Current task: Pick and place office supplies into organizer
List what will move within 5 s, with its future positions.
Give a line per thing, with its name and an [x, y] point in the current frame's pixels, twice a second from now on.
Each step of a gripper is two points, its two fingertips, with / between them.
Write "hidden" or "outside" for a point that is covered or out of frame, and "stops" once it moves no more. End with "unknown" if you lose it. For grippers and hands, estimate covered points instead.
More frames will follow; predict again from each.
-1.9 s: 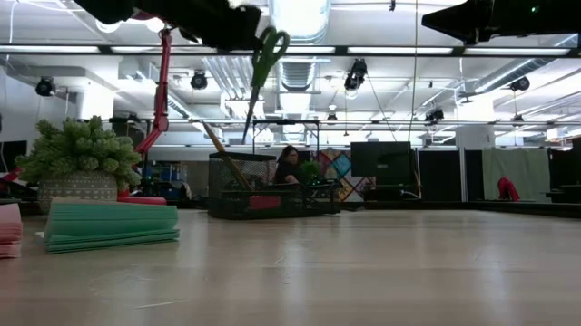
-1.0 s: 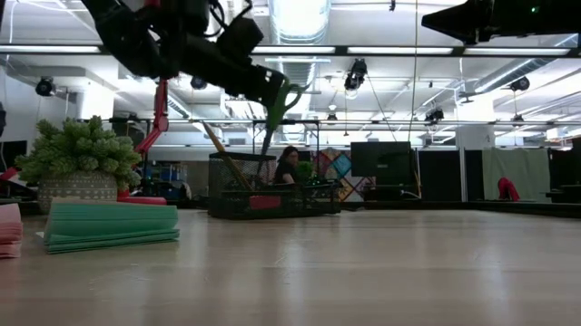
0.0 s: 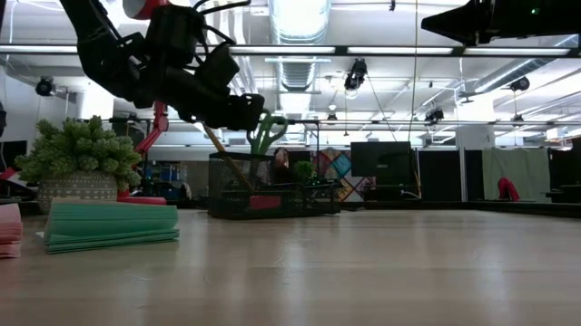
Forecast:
green sticky note pad: [111, 226] [111, 226] [111, 226] [111, 226] [111, 226] [111, 226] [111, 226] [111, 226] [109, 226] [104, 224] [98, 223]
robot's left gripper: [250, 125]/[255, 125] [248, 125]/[260, 127] [250, 115]/[264, 116] [284, 42]/[281, 17] [219, 94]/[226, 71] [152, 174]/[172, 150] [123, 181]/[147, 171] [108, 204]/[131, 201] [102, 207]/[124, 208] [86, 217]/[108, 221] [75, 226]/[95, 233]

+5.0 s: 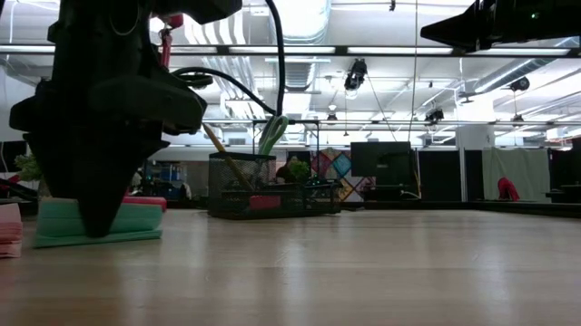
green sticky note pad: [98, 223] [93, 224] [107, 200] [208, 164] [308, 128] [338, 122] [330, 140] [331, 136] [339, 116] [337, 120] [345, 114]
robot's left gripper: [75, 226]/[95, 233] [76, 230]/[76, 230] [99, 191]/[99, 191] [246, 134]/[246, 134] [343, 109]/[343, 109] [331, 120]/[331, 120] [322, 151]/[322, 151] [330, 136]/[330, 136] [333, 117]/[333, 117] [328, 126]/[328, 126] [339, 112]/[339, 112]
robot's right gripper: [419, 34]/[419, 35] [419, 35]/[419, 35] [419, 35]/[419, 36] [419, 36]/[419, 36] [420, 38]/[419, 39] [420, 38]/[419, 39] [420, 38]/[419, 39] [420, 38]/[419, 39] [420, 38]/[419, 39] [420, 38]/[419, 39] [414, 60]/[413, 58]

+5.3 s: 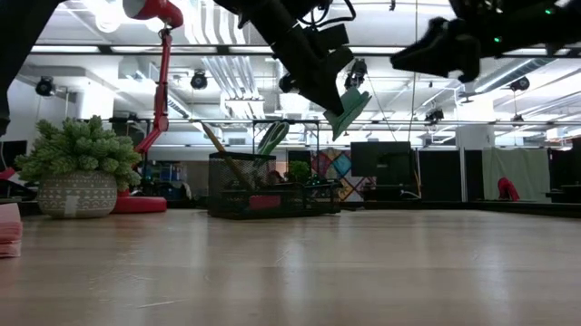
green sticky note pad: [347, 111] [346, 107] [345, 104] [344, 100] [342, 103] [340, 107] [322, 135] [308, 158] [301, 172] [304, 179] [307, 189]
robot's left gripper: [340, 112]/[340, 112] [337, 104]/[337, 104] [336, 103]/[336, 103] [336, 100]/[336, 100] [324, 92]/[331, 98] [289, 43]/[298, 44] outside outside stops
robot's right gripper: [393, 68]/[391, 62] [358, 84]/[356, 78] [352, 97]/[349, 90] [352, 95]/[352, 95] [351, 95]/[351, 95] [348, 100]/[348, 100] [336, 118]/[336, 118] [314, 147]/[314, 147] [310, 166]/[310, 166] [309, 167]/[309, 167] [299, 164]/[308, 164]

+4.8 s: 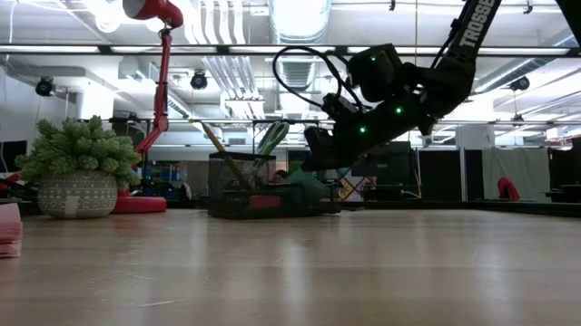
green sticky note pad: [307, 185] [307, 197] stops
pink sticky note pad: [7, 231] [7, 231] [7, 231] [7, 231] [7, 231] [7, 231] [6, 232] [4, 234] [16, 206] [66, 134] [137, 121]
robot's left gripper: outside outside [248, 1]/outside [171, 105]/[185, 79] outside outside outside outside outside [5, 102]/[5, 102] [101, 102]/[101, 102]
robot's right gripper: [304, 170]/[310, 170] [298, 162]/[309, 161] [322, 79]/[329, 80] [359, 51]/[363, 54] [356, 58]/[359, 60] [356, 60]/[360, 61] [356, 60]/[359, 61] [357, 61]/[360, 62] [355, 59]/[358, 60] [375, 35]/[363, 40] [339, 62]/[310, 54]

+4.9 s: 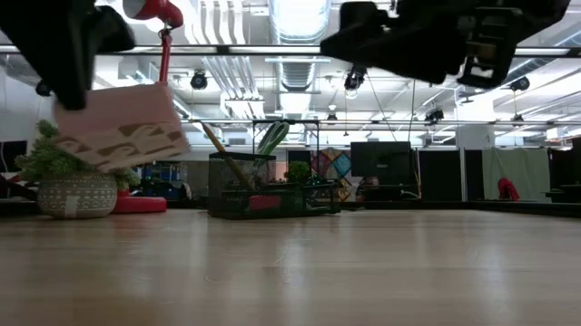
pink sticky note pad: [121, 125] [201, 107] [241, 89] [254, 85] [262, 103] [286, 116] [301, 127] [312, 137] [317, 150] [305, 166] [303, 173]
robot's left gripper: [79, 103]/[79, 103] [167, 96]/[167, 96] [209, 81]/[209, 81] [224, 63]/[224, 63] [222, 69]/[221, 67] [198, 87]/[187, 78] [179, 64]/[171, 46] [176, 38]/[170, 16] [176, 38]/[170, 16] [176, 39]/[170, 18] [174, 44]/[168, 24]
robot's right gripper: [352, 56]/[324, 50] [271, 71]/[255, 61] [258, 80]/[246, 70] [258, 93]/[253, 87] [263, 107]/[263, 106] [282, 124]/[282, 124] [325, 112]/[325, 111] [331, 131]/[331, 131] [315, 148]/[315, 148] [299, 167]/[299, 167] [303, 170]/[303, 170]

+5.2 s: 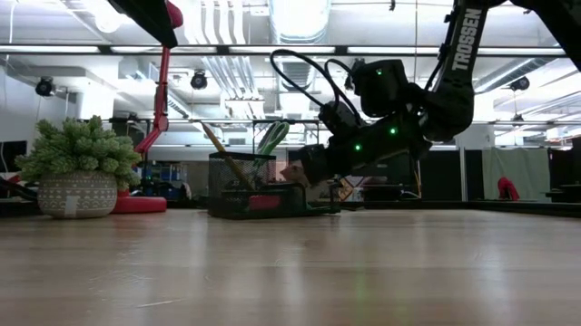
pink sticky note pad: [303, 175] [303, 181] [303, 184] [303, 183] [303, 183] [303, 183] [304, 184] [305, 188] [306, 195] stops
robot's left gripper: [175, 44]/[168, 24] [175, 44]/[168, 23] [175, 44]/[168, 23] [175, 44]/[169, 23] [175, 44]/[168, 23] [174, 44]/[167, 23] [174, 44]/[167, 23] [174, 44]/[166, 23] [173, 44]/[165, 23] [171, 44]/[163, 22] [169, 63]/[160, 52]
robot's right gripper: [303, 171]/[304, 170] [300, 172]/[308, 168] [299, 176]/[305, 166] [302, 176]/[302, 175] [301, 178]/[301, 178] [302, 190]/[306, 176] [302, 186]/[306, 166] [308, 188]/[308, 165] [316, 199]/[311, 178] [321, 195]/[316, 178] [348, 123]/[344, 119]

